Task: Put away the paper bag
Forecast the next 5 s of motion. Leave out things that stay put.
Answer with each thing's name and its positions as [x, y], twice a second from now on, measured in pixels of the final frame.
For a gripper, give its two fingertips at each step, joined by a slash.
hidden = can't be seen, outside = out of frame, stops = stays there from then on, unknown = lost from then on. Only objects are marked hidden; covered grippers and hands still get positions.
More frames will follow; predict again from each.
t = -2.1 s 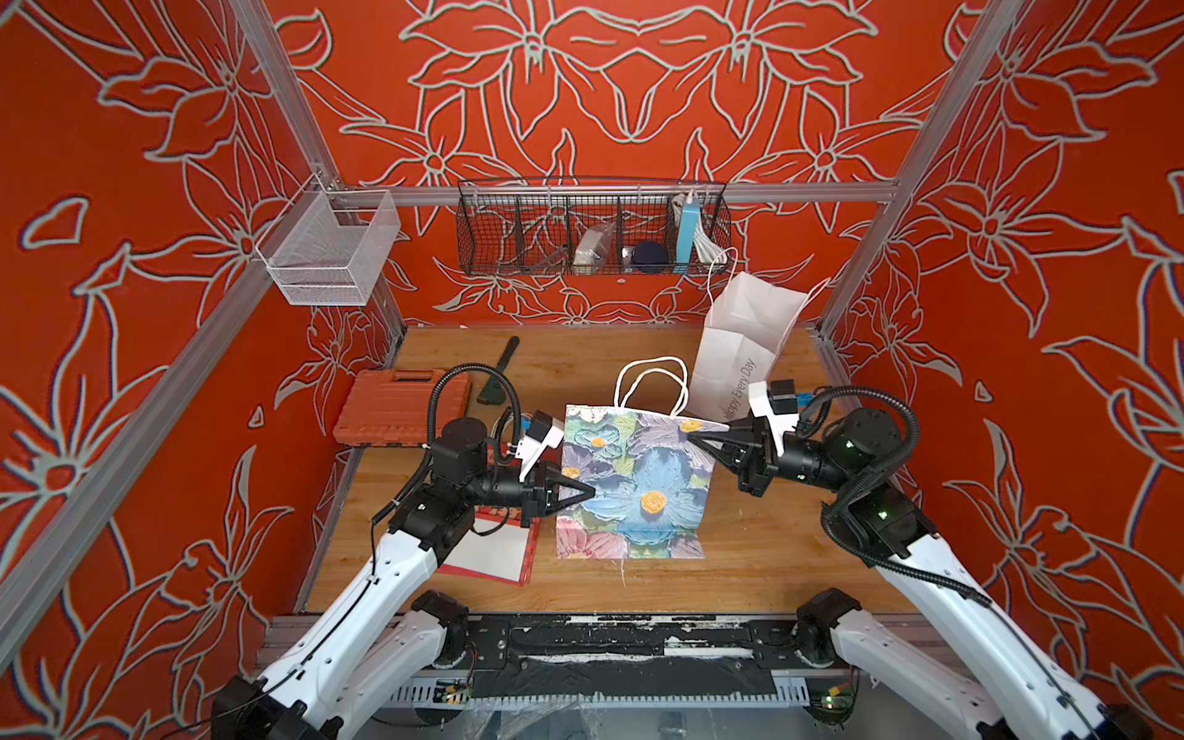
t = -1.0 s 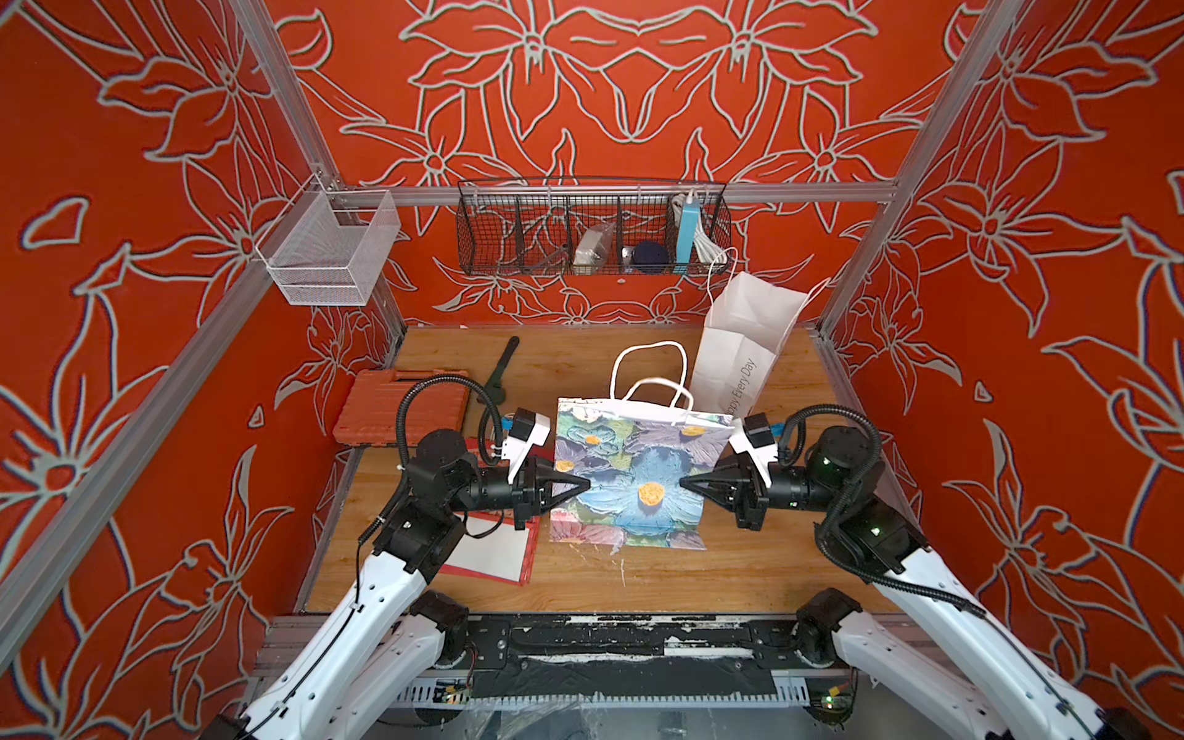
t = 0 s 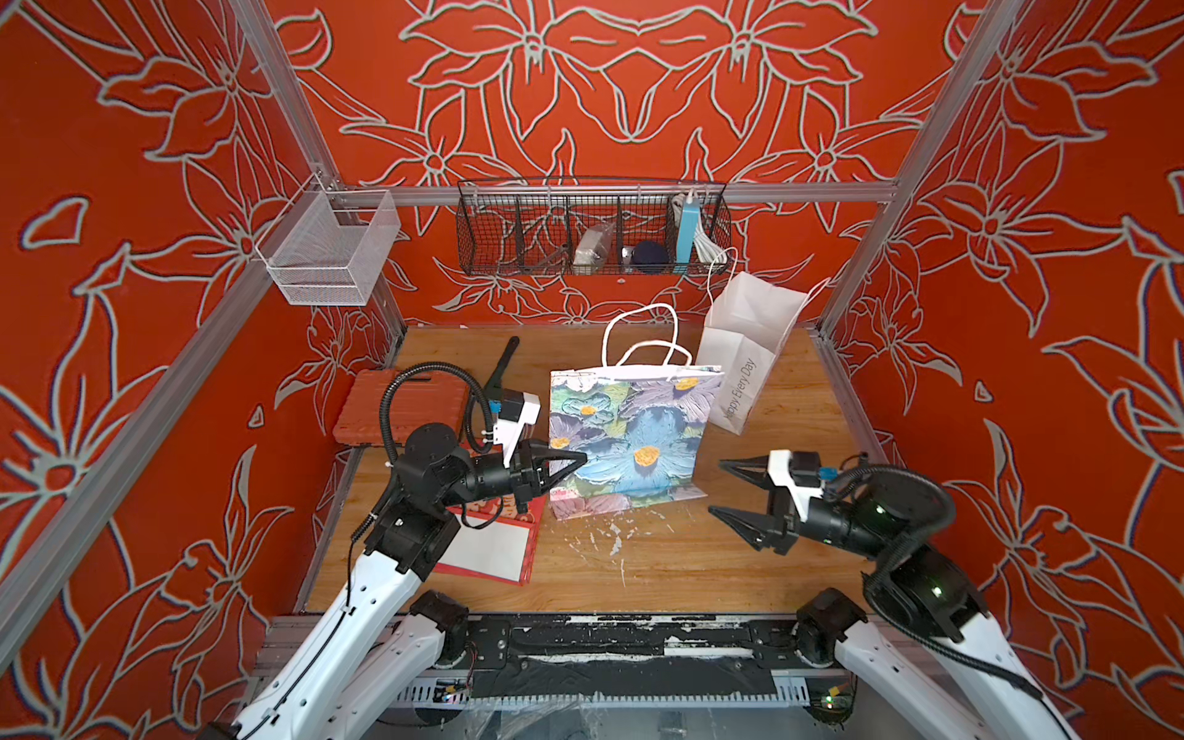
floral paper bag: [631, 440] [632, 431] [637, 429] [635, 431] [648, 412] [633, 416] [628, 420] [627, 424] [628, 435] [631, 444] [635, 455]
robot's left gripper: [584, 457]/[585, 458] [585, 450]/[585, 451] [597, 462]/[597, 463] [596, 457]/[596, 458] [524, 419]/[560, 443] [579, 463]/[592, 493] [589, 470]/[589, 471] [587, 478]/[587, 479] [586, 487]/[587, 488] [587, 493]/[587, 494] [587, 500]/[587, 501]
robot's right gripper: [708, 505]/[718, 465] [691, 524]/[702, 480] [669, 500]/[669, 470] [675, 481]/[675, 478] [684, 465]/[685, 464] [670, 471]/[670, 470] [669, 474]/[670, 468] [679, 486]/[680, 485] [674, 475]/[675, 468] [678, 464]/[681, 451] [682, 450]/[687, 434]

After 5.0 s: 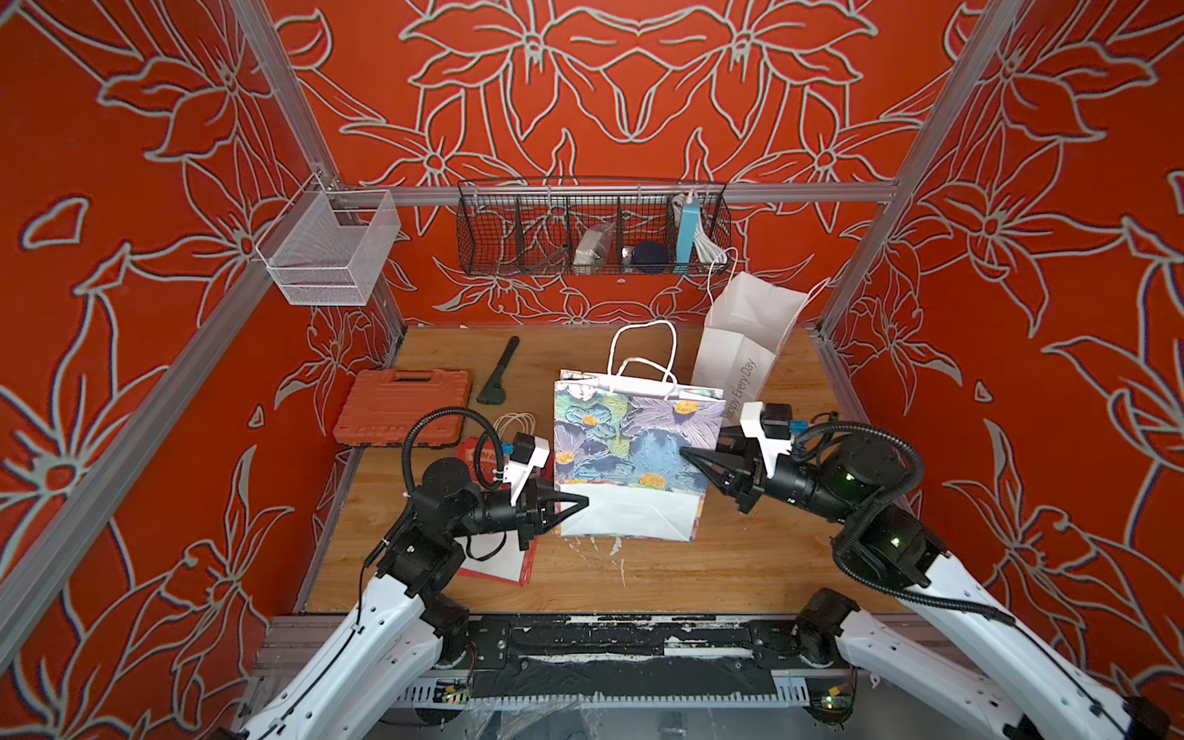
floral paper bag: [635, 455] [636, 466] [629, 458] [624, 442] [618, 425] [624, 438] [629, 451] [631, 462] [610, 461] [561, 456] [515, 468]
robot's left gripper: [587, 500]/[587, 501] [586, 509]/[586, 510] [582, 506]/[582, 507] [579, 490]/[579, 491] [580, 481]/[583, 501] [583, 461]/[584, 465] [579, 433]/[585, 452] [567, 406]/[575, 426] [507, 376]/[541, 404] [421, 414]/[475, 415] [403, 415]/[460, 418]
robot's right gripper: [682, 450]/[687, 434] [684, 432]/[688, 419] [695, 459]/[709, 418] [674, 513]/[681, 476] [668, 478]/[668, 477] [680, 492]/[680, 491] [682, 502]/[682, 501] [680, 510]/[680, 510] [671, 508]/[671, 508] [588, 515]/[589, 515] [511, 514]/[511, 514]

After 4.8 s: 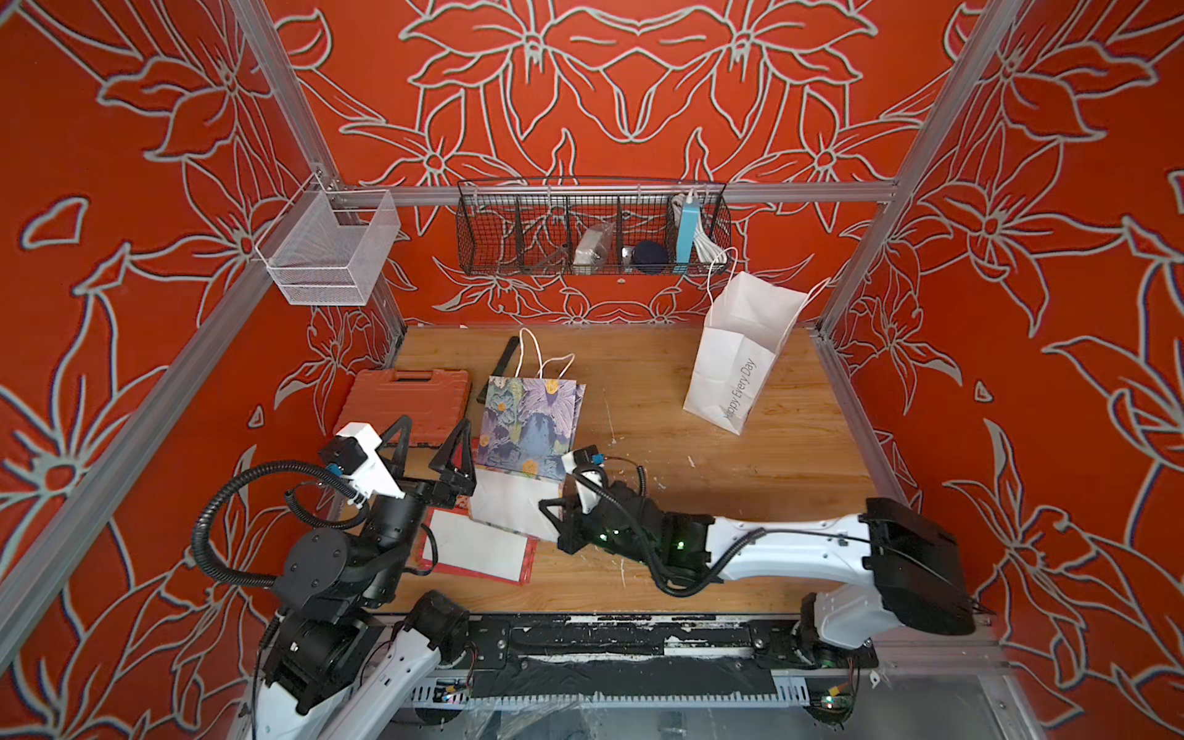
floral paper bag: [524, 455] [501, 487] [500, 496] [507, 505] [507, 507] [504, 506] [490, 501] stops
robot's left gripper: [411, 415]/[467, 418] [406, 415]/[463, 418] [422, 420]/[476, 422] [443, 425]/[494, 425] [493, 432]/[539, 431] [476, 438]/[523, 433] [470, 440]/[519, 435] [502, 425]/[546, 428] [619, 372]/[651, 382] [621, 385]/[655, 393] [605, 390]/[641, 398]
robot's right gripper: [540, 506]/[540, 506] [500, 522]/[501, 522] [499, 538]/[516, 535] [529, 522]/[569, 507] [624, 492]/[646, 483] [584, 504]/[591, 503] [548, 484]/[563, 478] [629, 448]/[652, 437] [753, 443]/[782, 442] [776, 355]/[818, 364] [794, 307]/[820, 312]

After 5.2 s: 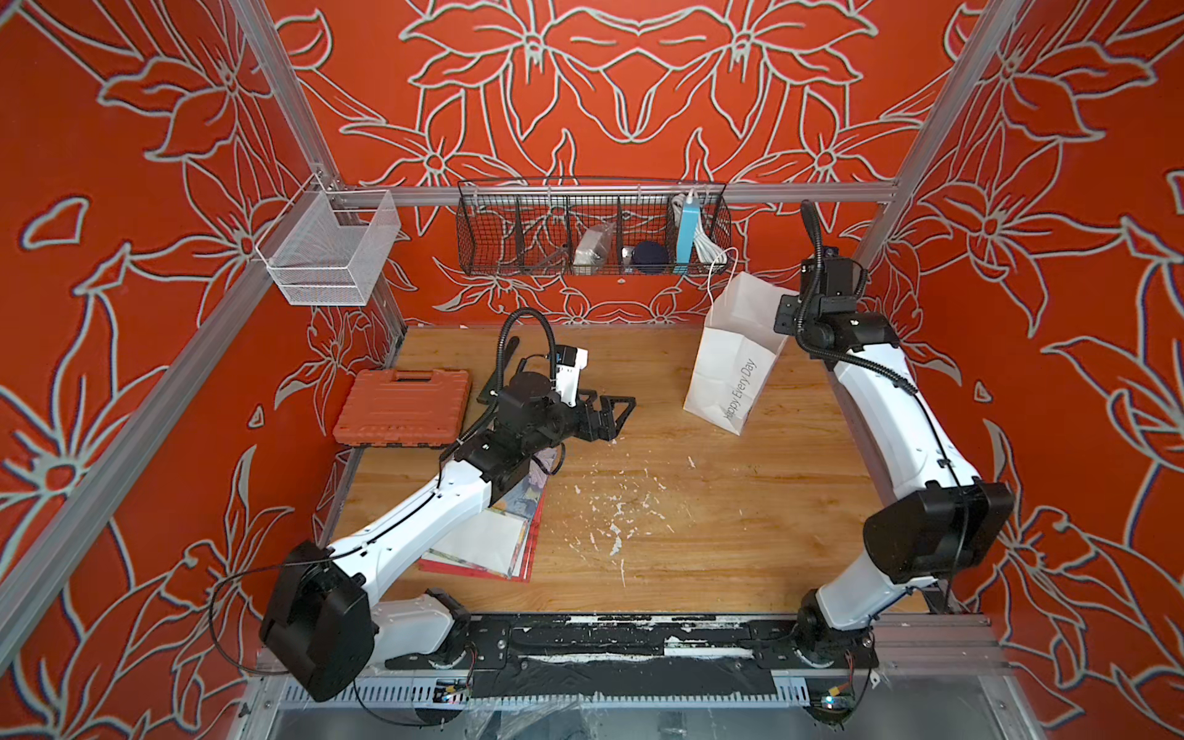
white Happy Every Day paper bag: [742, 351] [746, 366] [751, 402] [754, 418] [757, 420] [758, 420] [759, 421] [760, 424] [762, 424] [767, 428] [745, 434]
robot's left gripper: [597, 393]/[633, 401] [584, 401]/[621, 411] [602, 418]/[636, 427] [664, 369]/[703, 381] [695, 350]/[733, 374] [709, 348]/[729, 368] [724, 356]/[732, 365] [711, 359]/[718, 372] [711, 368]/[713, 383] [717, 373]/[718, 376] [697, 391]/[697, 391]
robot's right gripper: [802, 310]/[807, 310] [791, 316]/[792, 316] [762, 366]/[762, 366] [776, 393]/[808, 399] [815, 426]/[853, 423] [795, 428]/[830, 422] [790, 430]/[824, 425] [792, 436]/[826, 430] stops

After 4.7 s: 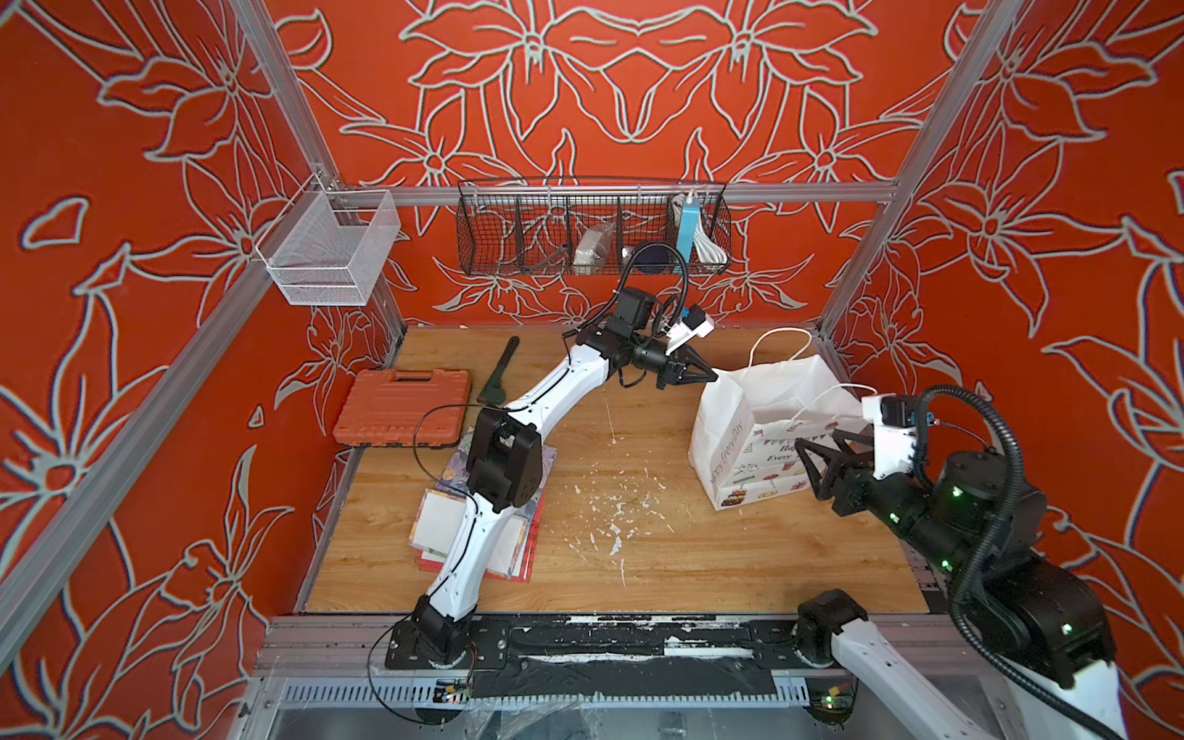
white Happy Every Day paper bag: [770, 429] [729, 437] [714, 440] [716, 438] [718, 437] [719, 437] [718, 437] [716, 445] [700, 444] stops
robot's left gripper: [717, 376]/[717, 377] [665, 406]/[665, 407] [624, 400]/[629, 430] [625, 445]/[646, 484] [636, 472]/[665, 508] [659, 484]/[687, 524] [632, 481]/[660, 504] [641, 458]/[659, 469] [611, 437]/[632, 448] [620, 447]/[642, 484] [655, 447]/[659, 455]
robot's right gripper: [796, 440]/[830, 433] [782, 442]/[817, 434] [787, 433]/[824, 428] [796, 393]/[834, 399] [810, 388]/[848, 395] [833, 382]/[872, 396] [793, 393]/[810, 409] [765, 421]/[776, 433] [755, 440]/[771, 453] [795, 428]/[822, 441] [803, 421]/[833, 429]

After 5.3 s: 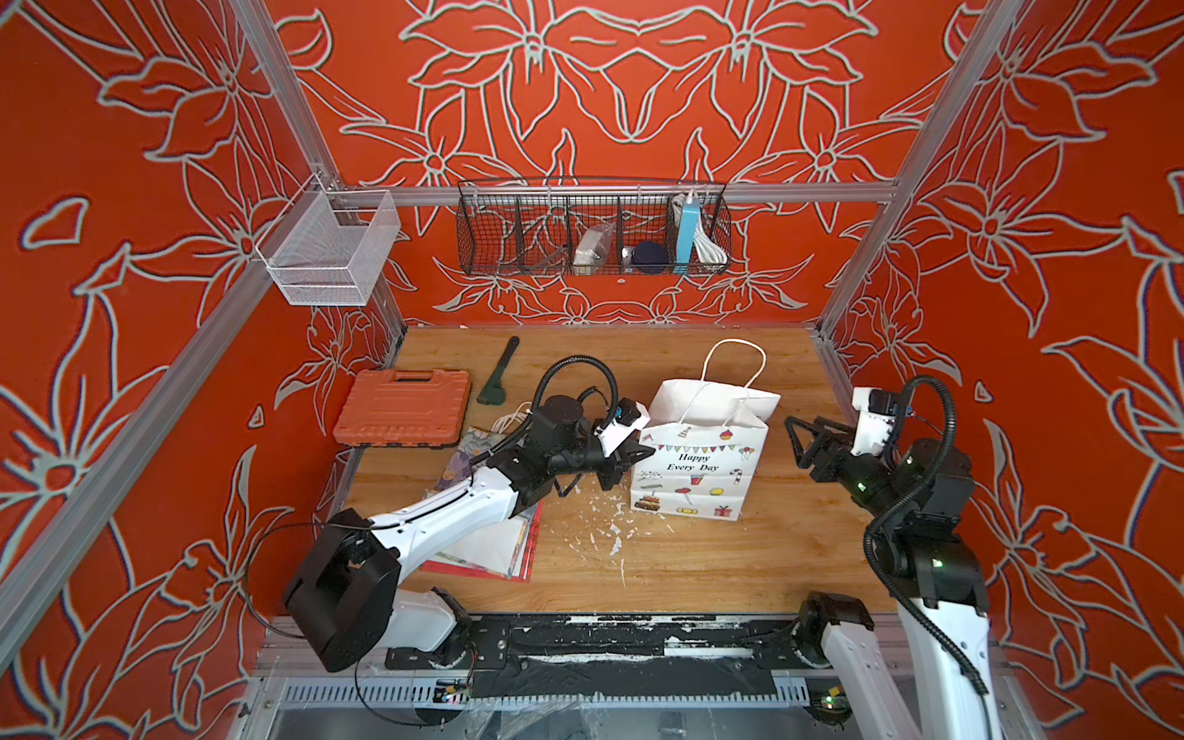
white Happy Every Day paper bag: [701, 448] [664, 450] [625, 456] [627, 462] [629, 468] [630, 469] [631, 469] [631, 468] [633, 471] [645, 473] [657, 472]
robot's left gripper: [652, 449]/[653, 450] [591, 447]/[591, 448] [580, 457]/[586, 468] [581, 462]/[585, 469] [583, 465]/[586, 470] [584, 467]/[585, 469] [584, 467]/[586, 470] [583, 458]/[587, 463] [579, 450]/[590, 462] [548, 429]/[583, 465] [576, 440]/[594, 492]
robot's right gripper: [787, 419]/[814, 420] [732, 445]/[752, 434] [677, 496]/[700, 477] [658, 475]/[671, 451] [659, 477]/[665, 441] [694, 458]/[729, 420] [672, 462]/[687, 426] [662, 455]/[667, 437] [662, 446]/[662, 445] [683, 443]/[683, 442] [704, 463]/[704, 462]

